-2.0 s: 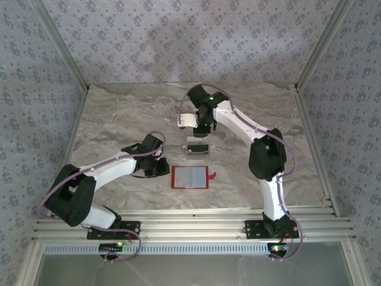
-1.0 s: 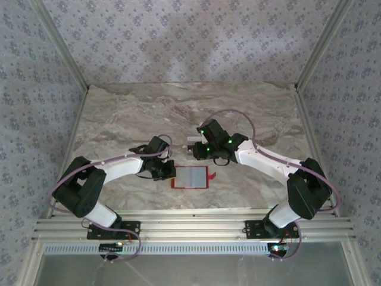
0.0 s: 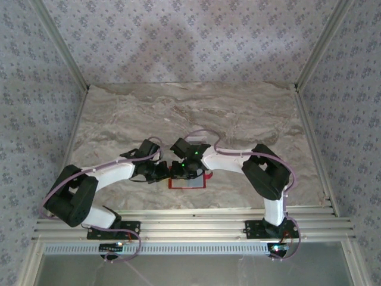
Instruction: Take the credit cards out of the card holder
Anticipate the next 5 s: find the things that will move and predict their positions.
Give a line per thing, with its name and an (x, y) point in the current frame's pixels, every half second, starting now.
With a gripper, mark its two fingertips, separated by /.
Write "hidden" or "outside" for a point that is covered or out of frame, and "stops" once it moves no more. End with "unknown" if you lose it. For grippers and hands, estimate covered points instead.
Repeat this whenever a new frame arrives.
red card holder: (188, 178) (188, 178) (191, 178) (193, 178) stops
pale pink credit card: (179, 178) (180, 178) (183, 178) (186, 178) (187, 178) stops
robot's left gripper: (169, 177)/(169, 177) (169, 177)/(170, 176) (175, 178)/(175, 178) (176, 178)/(176, 178) (174, 178)/(174, 178) (184, 175)/(185, 175) (182, 178)/(182, 178) stops
robot's right gripper: (174, 177)/(178, 177) (180, 180)/(185, 180) (184, 180)/(191, 180) (191, 181)/(202, 179) (197, 179)/(208, 177) (204, 179)/(215, 177) (194, 175)/(198, 175) (187, 177)/(190, 178) stops

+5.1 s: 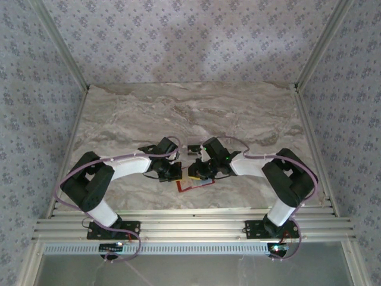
pale pink credit card: (189, 178) (190, 177) (191, 176) (195, 175) (198, 173) (202, 170) (205, 160) (203, 142) (200, 138) (198, 139) (196, 139)
robot's left gripper: (180, 179)/(181, 179) (180, 179)/(181, 179) (180, 179)/(181, 179) (180, 179)/(180, 179) (180, 179)/(180, 179) (177, 178)/(178, 178) (174, 177)/(175, 177) (172, 173)/(174, 173) (166, 173)/(169, 172) stops
robot's right gripper: (188, 176)/(190, 176) (187, 176)/(189, 177) (189, 175)/(190, 176) (191, 173)/(192, 173) (194, 174)/(194, 174) (204, 168)/(204, 168) (209, 158)/(209, 158) (206, 140)/(206, 140) (201, 134)/(201, 134) (199, 136)/(199, 136) (195, 136)/(195, 136)

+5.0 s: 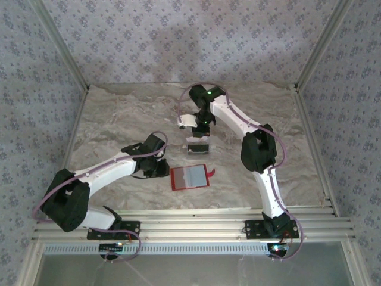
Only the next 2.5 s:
robot's left gripper: (163, 173)/(167, 173) (163, 173)/(166, 173) (148, 165)/(162, 163) (113, 145)/(133, 140) (102, 142)/(123, 138) (107, 140)/(127, 137)
robot's right gripper: (195, 136)/(195, 136) (197, 142)/(197, 138) (209, 132)/(214, 118) (240, 141)/(259, 133) (253, 138)/(273, 138) (252, 135)/(273, 135)

